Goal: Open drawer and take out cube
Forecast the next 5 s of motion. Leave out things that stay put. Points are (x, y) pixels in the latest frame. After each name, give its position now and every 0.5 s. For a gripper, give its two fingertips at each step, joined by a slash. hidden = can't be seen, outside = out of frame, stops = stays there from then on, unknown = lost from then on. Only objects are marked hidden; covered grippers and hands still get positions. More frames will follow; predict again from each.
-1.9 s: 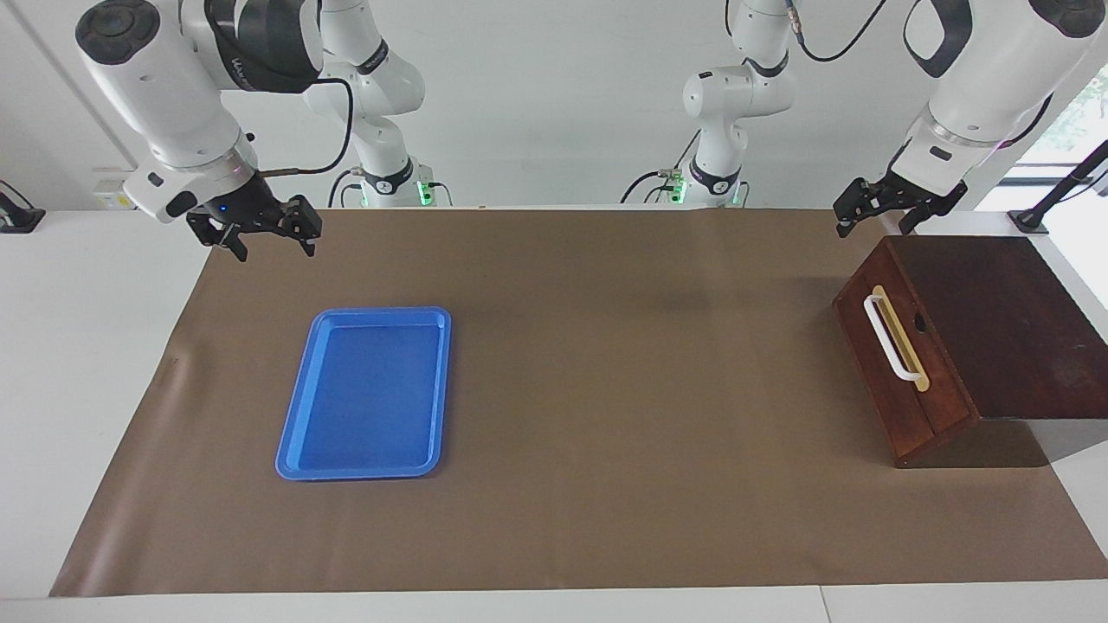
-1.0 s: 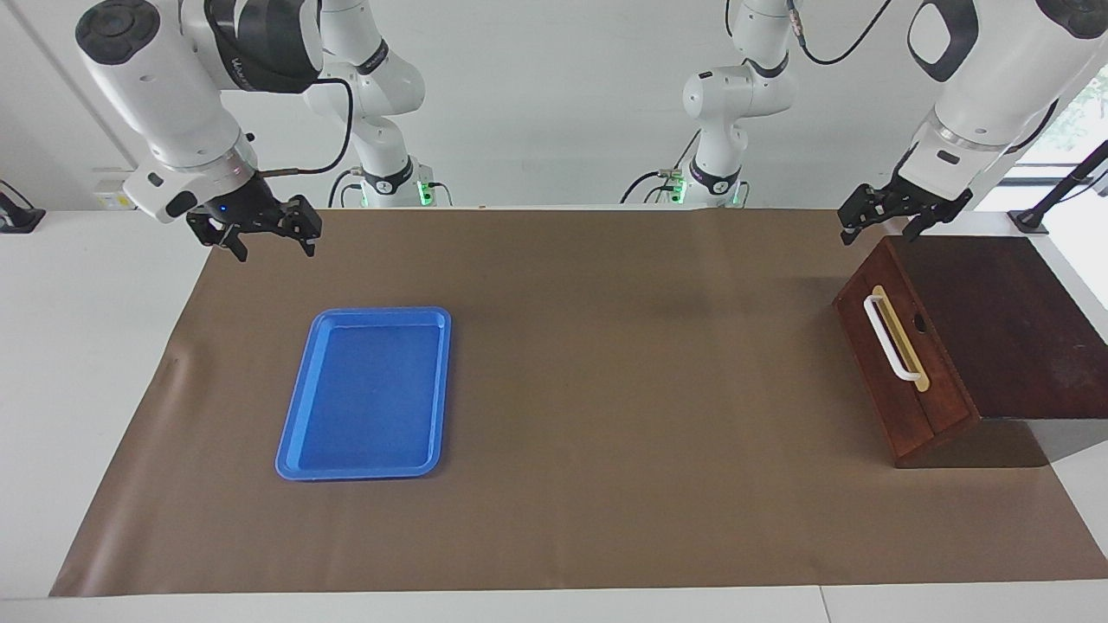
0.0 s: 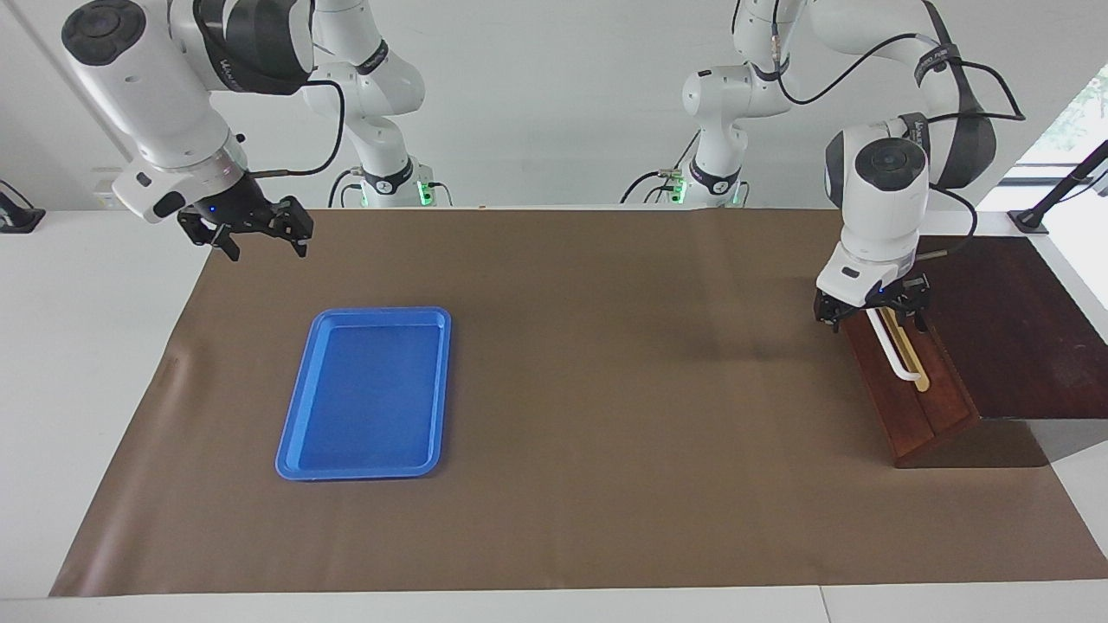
wooden drawer with white handle: (966, 344) (966, 344) (962, 344) (942, 345) (912, 346) (893, 346) stops
yellow cube: hidden hidden hidden (921, 324) (894, 324) (873, 324) stops
robot's left gripper: (842, 336)/(902, 330) (843, 348)/(900, 342) (836, 351)/(892, 346) (815, 357)/(871, 351) (781, 355)/(836, 352) (758, 352)/(813, 350) (734, 347)/(788, 345) (751, 335)/(809, 327) (855, 334)/(892, 303) (903, 326)/(900, 281) (891, 332)/(871, 286)
robot's right gripper: (238, 256)/(300, 252) (240, 257)/(302, 253) (240, 257)/(302, 253) (240, 257)/(302, 253) (240, 257)/(302, 253) (240, 257)/(302, 253) (240, 257)/(302, 253) (228, 255)/(289, 253) (204, 262)/(263, 269) (244, 257)/(287, 283) (298, 249)/(316, 289)

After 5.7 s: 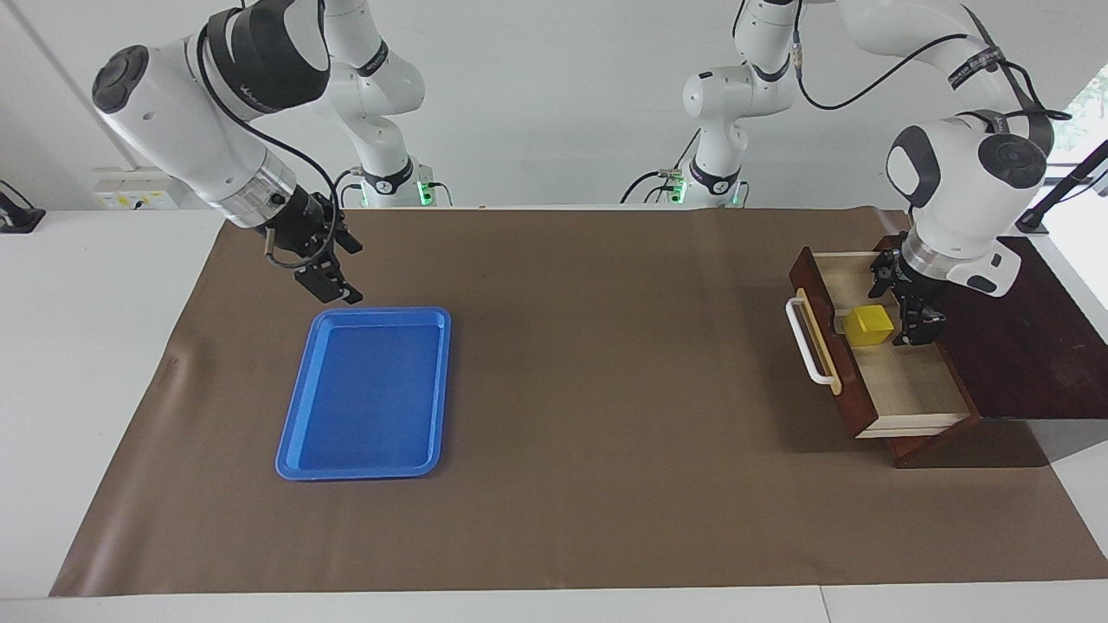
yellow cube: (867, 324) (867, 324) (865, 324) (878, 316) (835, 304) (714, 307) (616, 310) (582, 311) (566, 319) (556, 322) (551, 322)
robot's left gripper: (902, 342)/(878, 298) (890, 344)/(868, 301) (881, 336)/(868, 311) (898, 332)/(883, 307) (877, 311)/(860, 285) (709, 316)/(699, 289) (635, 321)/(629, 294) (589, 327)/(583, 300) (582, 333)/(573, 306) (568, 334)/(560, 308) (564, 334)/(555, 309)
robot's right gripper: (356, 253)/(356, 298) (408, 284)/(410, 333) (465, 282)/(472, 330) (460, 287)/(465, 335) (466, 291)/(473, 338) (480, 297)/(488, 344) (497, 302)/(506, 348) (518, 298)/(529, 343) (521, 302)/(531, 347) (522, 303)/(534, 347) (517, 308)/(525, 354)

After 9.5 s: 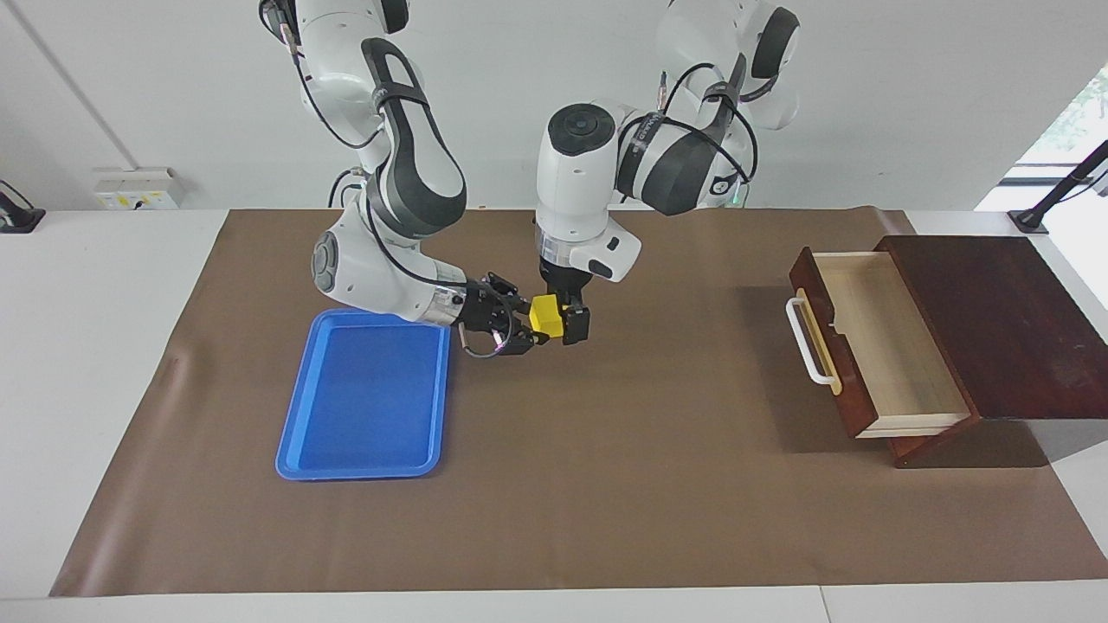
yellow cube: (547, 315) (549, 315) (513, 324) (445, 339) (377, 355) (379, 360) (383, 355) (373, 352) stops
robot's left gripper: (571, 341)/(555, 298) (594, 339)/(574, 295) (623, 343)/(602, 298) (687, 364)/(671, 314) (719, 370)/(724, 321) (718, 347)/(744, 306) (775, 311)/(815, 281) (791, 249)/(842, 234) (797, 218)/(851, 211) (796, 216)/(853, 215) (807, 222)/(863, 220)
robot's right gripper: (536, 314)/(544, 339) (537, 314)/(545, 339) (512, 323)/(519, 348) (428, 339)/(430, 365) (373, 351)/(371, 378) (375, 355)/(373, 379) (377, 351)/(376, 375) (368, 349)/(367, 372) (368, 343)/(366, 372) (346, 328)/(348, 368) (324, 299)/(335, 336)

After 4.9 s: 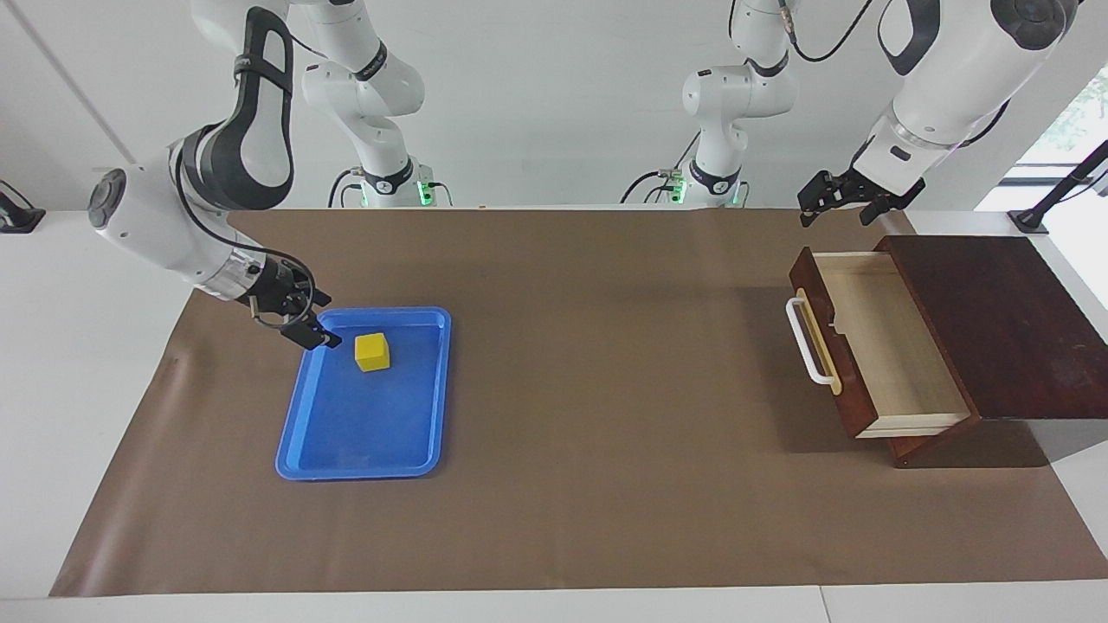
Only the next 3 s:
robot's right gripper: (327, 305)/(337, 343) (299, 271)/(330, 299) (271, 257)/(322, 266) (259, 261)/(317, 263) stops

